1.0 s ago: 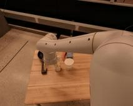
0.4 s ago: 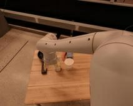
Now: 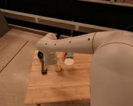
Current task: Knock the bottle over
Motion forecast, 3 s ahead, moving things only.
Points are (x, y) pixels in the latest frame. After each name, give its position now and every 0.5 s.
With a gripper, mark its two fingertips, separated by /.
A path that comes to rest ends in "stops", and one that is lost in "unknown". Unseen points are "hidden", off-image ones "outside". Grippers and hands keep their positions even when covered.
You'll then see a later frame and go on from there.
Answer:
small clear bottle: (58, 64) (58, 64) (58, 64) (58, 64) (58, 63) (58, 61) (58, 59)
robot's right gripper: (47, 70)/(59, 69) (47, 70)/(59, 69) (51, 70)/(55, 70) (53, 68)/(54, 68) (55, 67)/(56, 67) (54, 61)/(55, 61) (48, 58)/(51, 58)

